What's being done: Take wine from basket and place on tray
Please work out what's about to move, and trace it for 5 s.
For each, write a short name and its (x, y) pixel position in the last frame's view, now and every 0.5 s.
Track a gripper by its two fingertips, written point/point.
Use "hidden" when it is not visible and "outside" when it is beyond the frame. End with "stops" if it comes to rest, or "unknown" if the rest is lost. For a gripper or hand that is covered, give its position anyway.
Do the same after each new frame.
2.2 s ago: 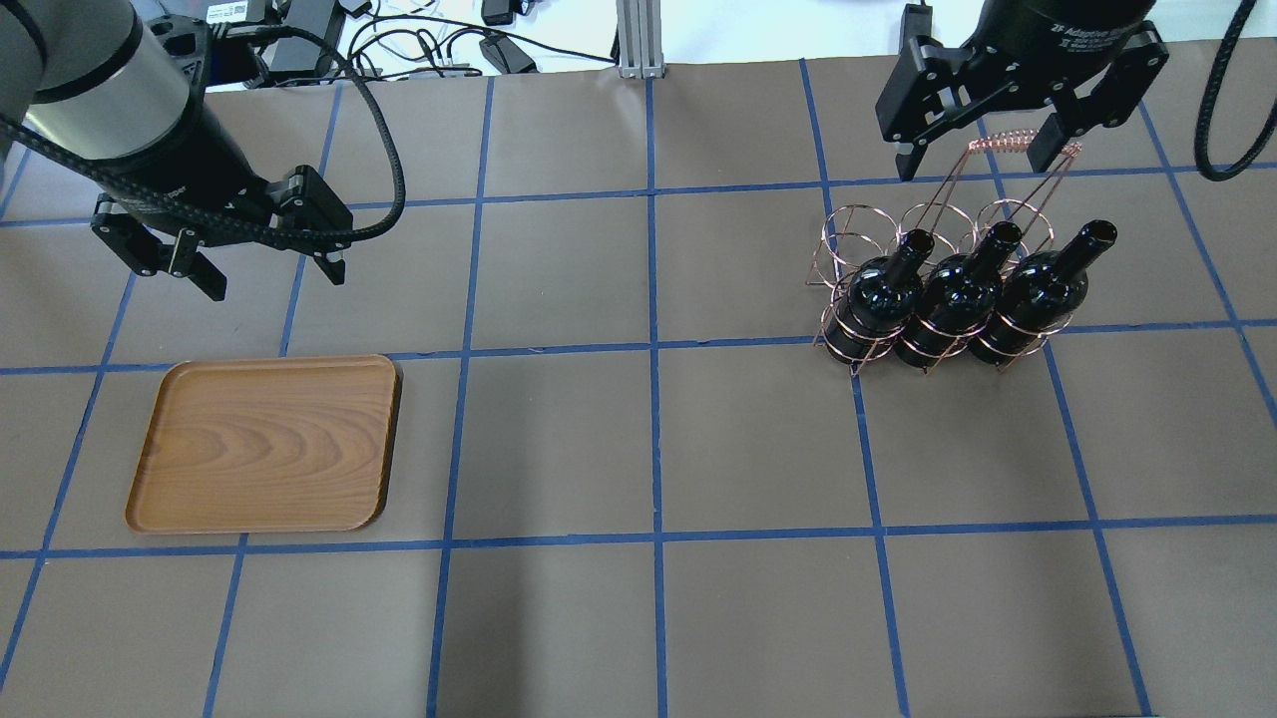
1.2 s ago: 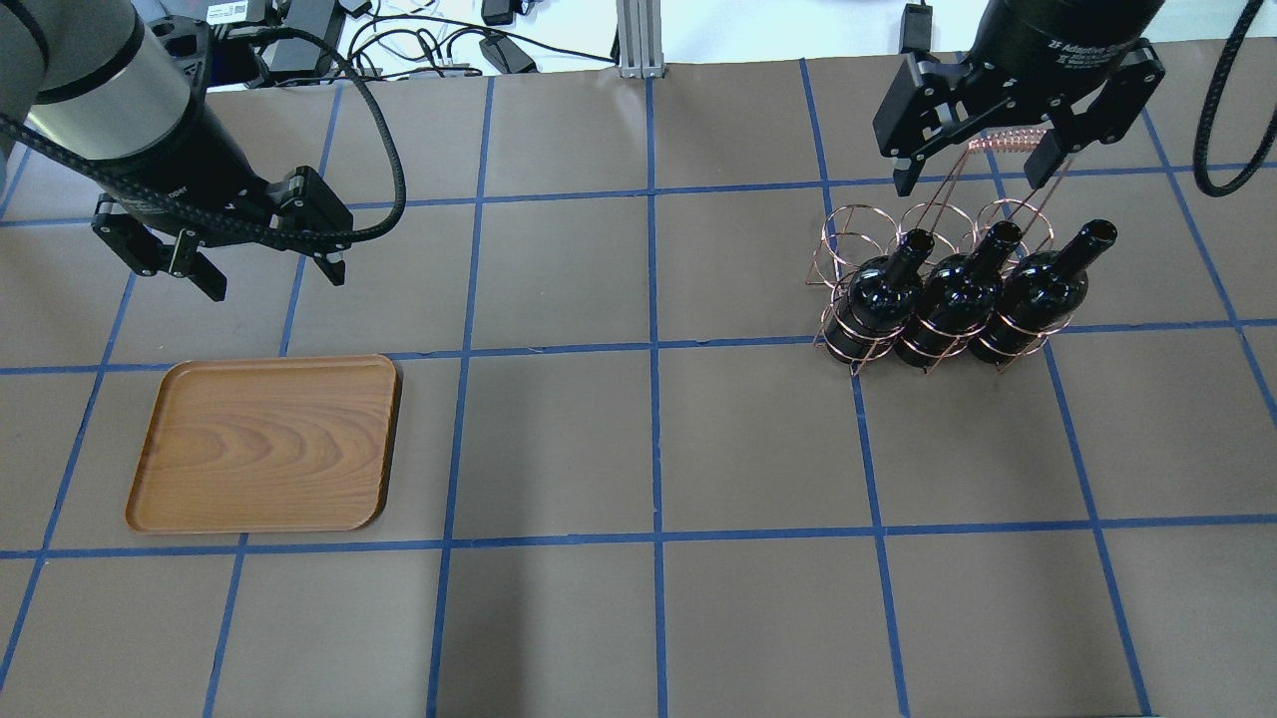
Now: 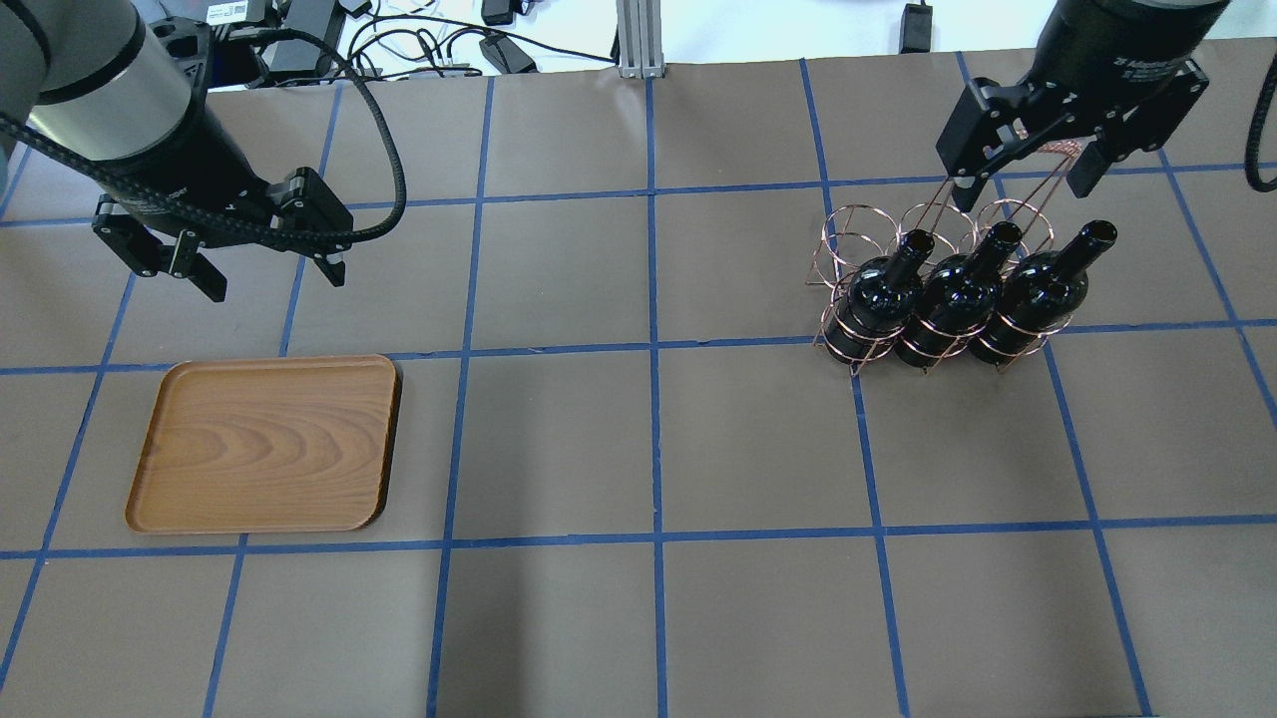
dark wine bottle: (958, 299) (958, 299) (958, 299) (958, 299) (958, 299) (979, 287) (1015, 266) (1047, 250) (962, 284) (686, 328) (642, 348)
robot's right gripper: (963, 198)/(1072, 185) (1001, 217)/(1094, 201) (986, 230)/(1069, 219) (975, 238)/(1054, 227) (978, 250)/(1040, 242) (982, 243)/(1019, 238) (1004, 208)/(1038, 203) (1098, 164)/(1143, 157) (908, 232)/(952, 232) (673, 273)/(709, 276) (621, 298)/(655, 303)

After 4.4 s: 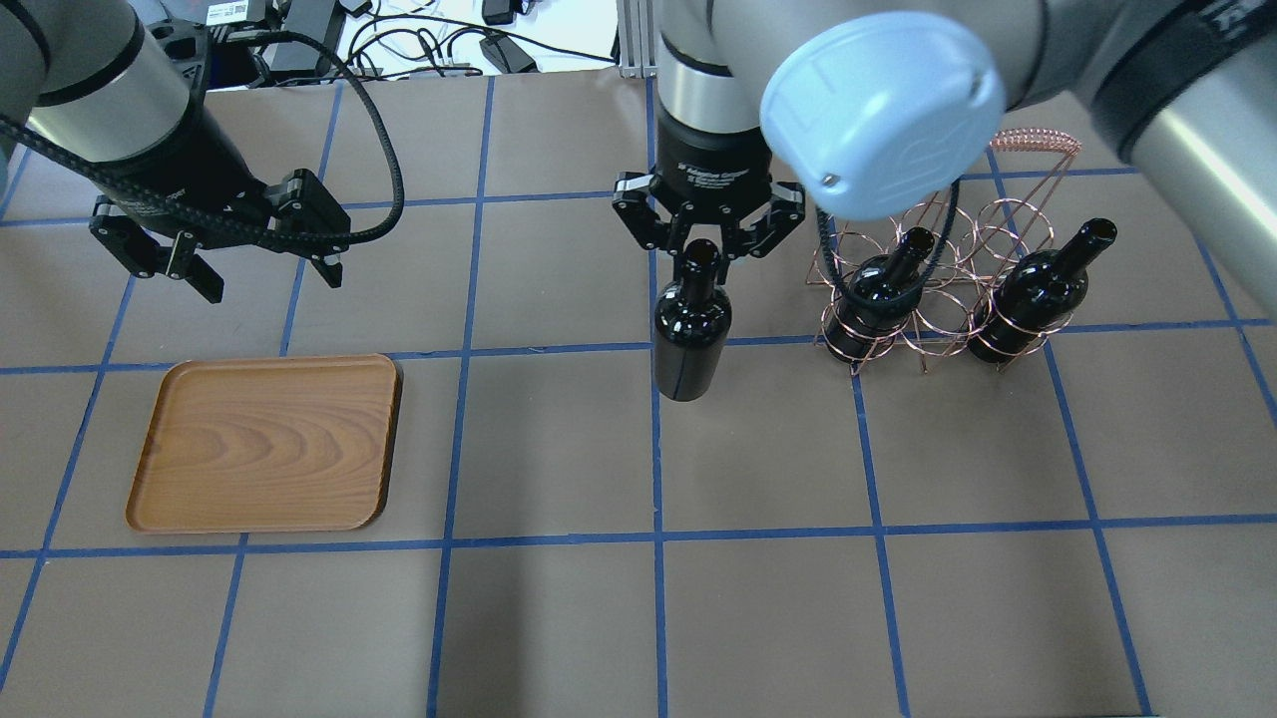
dark wine bottle: (692, 325) (649, 345) (608, 364) (594, 374) stops
robot's left gripper: (222, 292)/(332, 278) (217, 284)/(327, 269) (215, 282)/(325, 267) (218, 282)/(327, 267) (212, 279)/(320, 262) (217, 267)/(325, 248) (319, 254)/(426, 246) (440, 270)/(543, 268) (511, 294)/(606, 300) (535, 309)/(620, 316) (541, 322)/(611, 329)
robot's right gripper: (688, 269)/(725, 272) (630, 293)/(664, 298) (588, 317)/(620, 324) (578, 324)/(609, 331) (565, 312)/(617, 323) (705, 206)/(810, 210) (921, 167)/(1039, 146) (909, 142)/(1027, 129) (894, 150)/(1013, 139) stops

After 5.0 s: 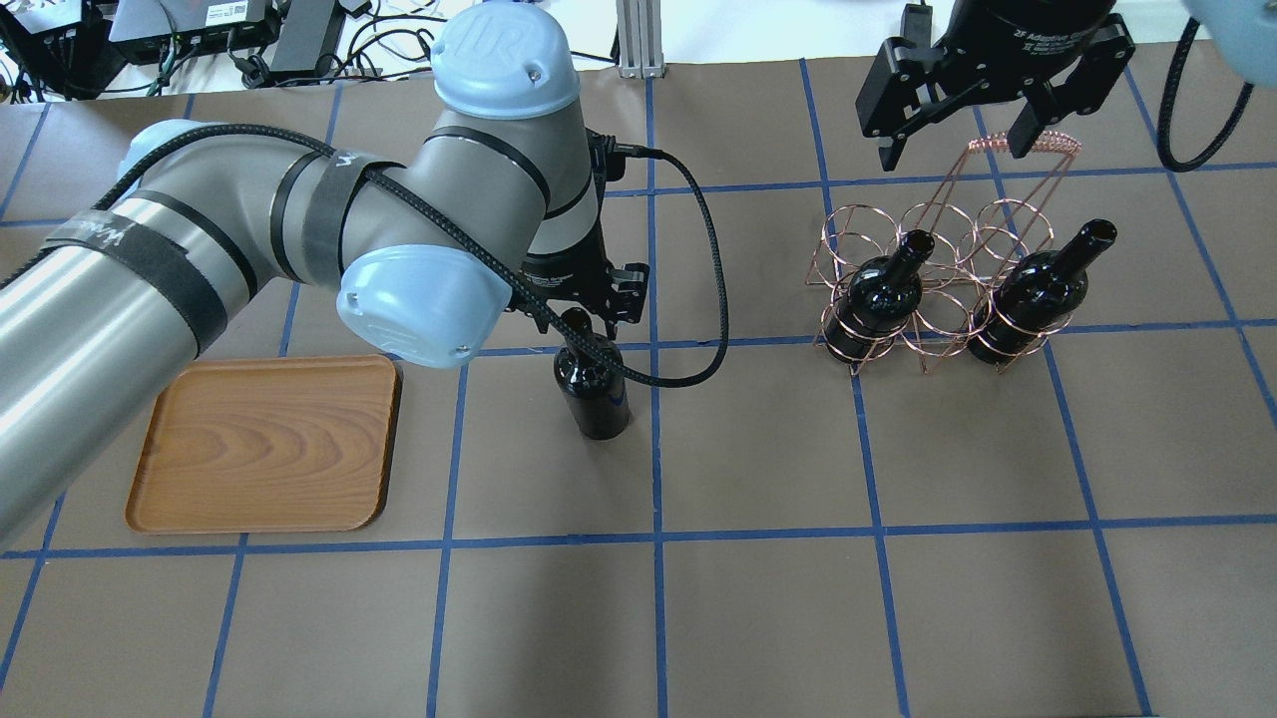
dark wine bottle: (593, 377) (588, 374) (584, 371) (498, 351) (349, 329) (250, 355) (214, 387) (218, 395) stops
robot's left gripper: (541, 321)/(612, 328) (555, 332)/(596, 336) (557, 327)/(588, 330) (478, 299)/(510, 303) (303, 266)/(335, 270) (140, 296)/(171, 297) (140, 333)/(170, 333) (135, 334)/(178, 333) (102, 296)/(193, 288) (198, 236)/(297, 234) (292, 235)/(394, 241)

